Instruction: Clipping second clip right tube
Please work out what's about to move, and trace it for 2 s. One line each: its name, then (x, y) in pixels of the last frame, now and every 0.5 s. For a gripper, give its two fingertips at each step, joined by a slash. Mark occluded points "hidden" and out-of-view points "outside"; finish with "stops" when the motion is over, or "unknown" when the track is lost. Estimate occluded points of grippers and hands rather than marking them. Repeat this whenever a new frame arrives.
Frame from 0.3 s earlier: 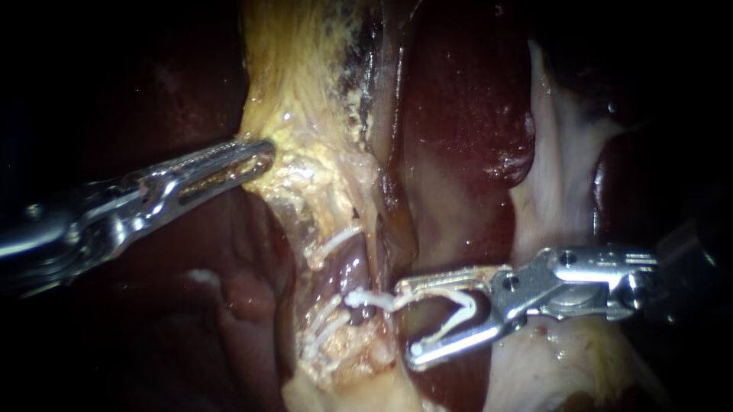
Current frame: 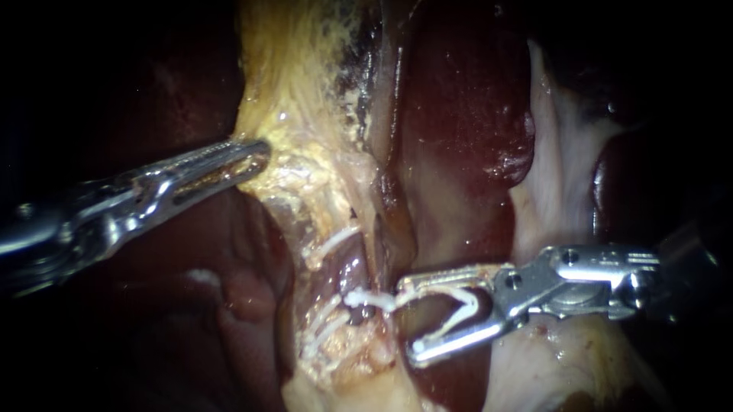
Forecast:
white surgical clip: (441, 314) (404, 287) (385, 273) (385, 271) (369, 275)
yellowish gallbladder: (317, 109) (301, 109) (294, 109) stops
left gripper: (269, 147)/(267, 159) (244, 143)/(241, 157) (234, 144)/(232, 158) stops
right gripper: (400, 285)/(411, 358) (370, 260)/(369, 324) (354, 247)/(345, 305) (357, 246)/(344, 299) (343, 251)/(333, 301)

